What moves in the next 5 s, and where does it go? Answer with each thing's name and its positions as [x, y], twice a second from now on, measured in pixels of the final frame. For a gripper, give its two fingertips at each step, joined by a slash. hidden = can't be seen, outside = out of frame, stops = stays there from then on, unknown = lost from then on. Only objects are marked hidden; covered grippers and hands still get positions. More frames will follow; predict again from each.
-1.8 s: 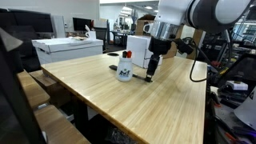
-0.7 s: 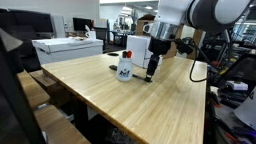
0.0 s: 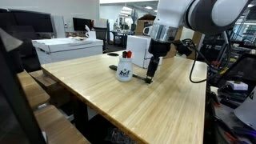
gripper: [151, 74]/[148, 83] [151, 75]/[148, 84] [151, 75]/[148, 84] [150, 76]/[147, 84] [148, 78]/[144, 85] [148, 77]/[144, 85] [146, 75]/[141, 82] [147, 72]/[143, 79] [150, 73]/[147, 81] [151, 73]/[148, 82] [151, 73]/[149, 82]

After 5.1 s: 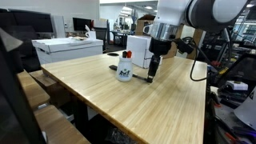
white printed jar: [125, 69] [125, 69] [125, 69] [124, 69] [122, 70] [122, 70] [121, 71] [120, 71] stops
green pen: [138, 77] [138, 77] [137, 77] [134, 76] [131, 74] [130, 73] [127, 69] [122, 61] [116, 50] [115, 35] [119, 34]
red-capped marker: [126, 65] [126, 65] [126, 65] [125, 65] [124, 65] [123, 65] [123, 66] [122, 66] stops
black-capped marker: [124, 65] [124, 65] [124, 65] [123, 65] [122, 66] [122, 66] [121, 67] [120, 67] stops
gripper: [151, 74]/[149, 82] [151, 78]/[150, 82] [151, 80]/[151, 82] [149, 78]/[149, 80] [146, 74]/[146, 76] [146, 72]/[145, 74] [142, 66]/[141, 68] [139, 61]/[138, 63] [133, 48]/[132, 49] [133, 28]/[133, 29] [139, 27]/[140, 28]

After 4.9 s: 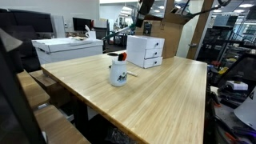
green pen: [119, 32] [121, 38] [124, 43] [126, 40] [129, 40] [128, 43] [128, 44] [130, 44] [128, 47] [123, 49] [121, 44]
gripper: [137, 26]/[138, 27] [140, 30]/[141, 32] [139, 31]/[139, 33] [139, 26]/[140, 28] [142, 26]/[144, 28] [141, 28]/[143, 30] [141, 29]/[143, 31] [143, 30]/[145, 31] [142, 32]/[144, 34] [137, 35]/[139, 37] [134, 28]/[136, 30]

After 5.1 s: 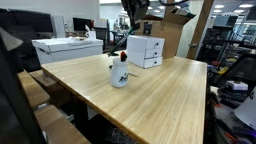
green pen: [121, 42] [123, 31] [131, 32] [141, 33] [144, 42] [143, 48] [137, 48] [132, 44] [130, 40] [133, 38] [137, 39]
gripper: [134, 26]/[136, 28] [137, 16]/[138, 18] [149, 12]/[150, 14] [155, 19]/[157, 20] [159, 27]/[161, 28] [157, 33]/[159, 35] [152, 32]/[154, 34] [148, 31]/[149, 33] [143, 30]/[144, 31] [147, 25]/[148, 26] [153, 26]/[154, 27]

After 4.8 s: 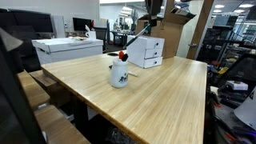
white printed jar: [120, 74] [120, 74] [120, 74] [120, 74] [119, 74] [119, 74] [118, 75] [116, 76] [113, 77] [111, 78] [106, 78]
green pen: [137, 36] [138, 42] [138, 45] [137, 48] [134, 51] [130, 55] [124, 60] [120, 64] [116, 66] [111, 68] [106, 71]
red-capped marker: [120, 67] [120, 67] [120, 67] [120, 67] [120, 67] [119, 68] [119, 69] [117, 70] [114, 70] [111, 71] [106, 71]
black-capped marker: [121, 69] [121, 69] [121, 69] [120, 69] [119, 69] [118, 69] [116, 70] [115, 70] [112, 71] [109, 71] [104, 71]
gripper: [152, 24]/[153, 26] [154, 30]/[155, 31] [154, 32]/[155, 33] [153, 34]/[154, 36] [149, 38]/[151, 40] [143, 40]/[144, 42] [137, 45]/[138, 46] [130, 49]/[132, 51] [125, 52]/[126, 53] [119, 53]/[120, 54] [108, 53]/[108, 55]

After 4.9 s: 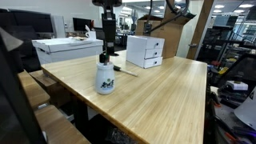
white printed jar: [105, 79] [108, 76] [111, 73] [116, 73] [121, 74] stops
green pen: [105, 71] [108, 69] [111, 67] [115, 68] [120, 68] stops
red-capped marker: [106, 72] [108, 70] [110, 68] [116, 69] [122, 70] stops
black-capped marker: [104, 72] [107, 69] [111, 67] [116, 68] [121, 68] stops
gripper: [110, 53]/[111, 55] [102, 52]/[98, 55] [105, 53]/[99, 57] [112, 47]/[103, 49] [124, 37]/[118, 38] [134, 39]/[129, 40] [142, 52]/[138, 56] [145, 61]/[141, 66] [140, 69]/[136, 76] [135, 73]/[132, 78] [134, 74]/[132, 76]

